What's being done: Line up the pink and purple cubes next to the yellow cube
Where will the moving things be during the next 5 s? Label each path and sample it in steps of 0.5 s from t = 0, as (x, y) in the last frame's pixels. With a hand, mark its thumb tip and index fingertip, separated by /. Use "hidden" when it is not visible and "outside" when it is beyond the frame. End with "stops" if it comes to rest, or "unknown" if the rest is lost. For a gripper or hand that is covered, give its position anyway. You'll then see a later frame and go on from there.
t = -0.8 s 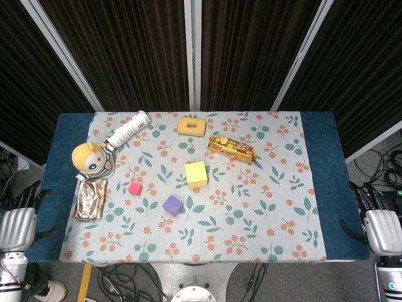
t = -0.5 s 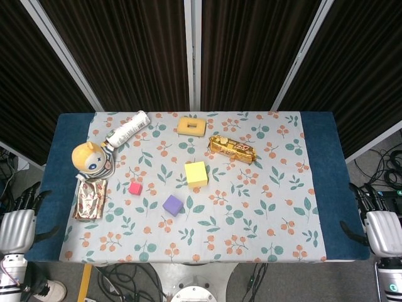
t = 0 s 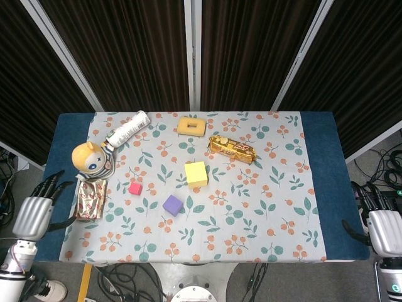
purple cube: (173, 205) (173, 205) (173, 205) (173, 205) (170, 200) (166, 187) (169, 177) (173, 175) stops
left robot hand: (76, 217)/(73, 182) (124, 216)/(135, 187) (154, 214)/(170, 190) (165, 212)/(178, 193) (166, 207)/(174, 191) (163, 194)/(166, 179) (167, 184)/(167, 168) (171, 183)/(171, 167) (173, 184)/(173, 164) (168, 186)/(169, 159) (145, 196)/(150, 173)
right robot hand: (343, 220)/(352, 182) (342, 219)/(350, 181) (344, 220)/(352, 181) (346, 221)/(355, 182) (347, 221)/(357, 182) (348, 221)/(358, 182) (350, 222)/(361, 184) (352, 222)/(363, 184) (354, 222)/(364, 185) (354, 223)/(365, 185) (351, 222)/(361, 184)

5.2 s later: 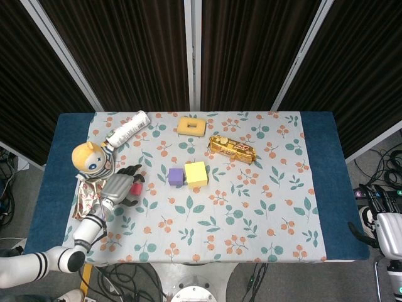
pink cube: (135, 188) (135, 188) (141, 181) (153, 176) (159, 177) (160, 177) (160, 177) (160, 177) (161, 177) (165, 178) (169, 178)
left robot hand: (138, 201)/(144, 182) (134, 196)/(138, 183) (141, 187)/(142, 175) (152, 182)/(154, 171) (158, 182)/(159, 171) (159, 183)/(161, 171) (156, 183)/(160, 162) (152, 180)/(156, 157) (154, 179)/(158, 155) (159, 179)/(164, 156) (163, 180)/(168, 156)
right robot hand: (349, 222)/(359, 184) (349, 222)/(359, 184) (349, 222)/(359, 184) (352, 223)/(363, 185) (355, 224)/(366, 186) (357, 224)/(368, 186) (356, 223)/(368, 186) (357, 223)/(368, 186) stops

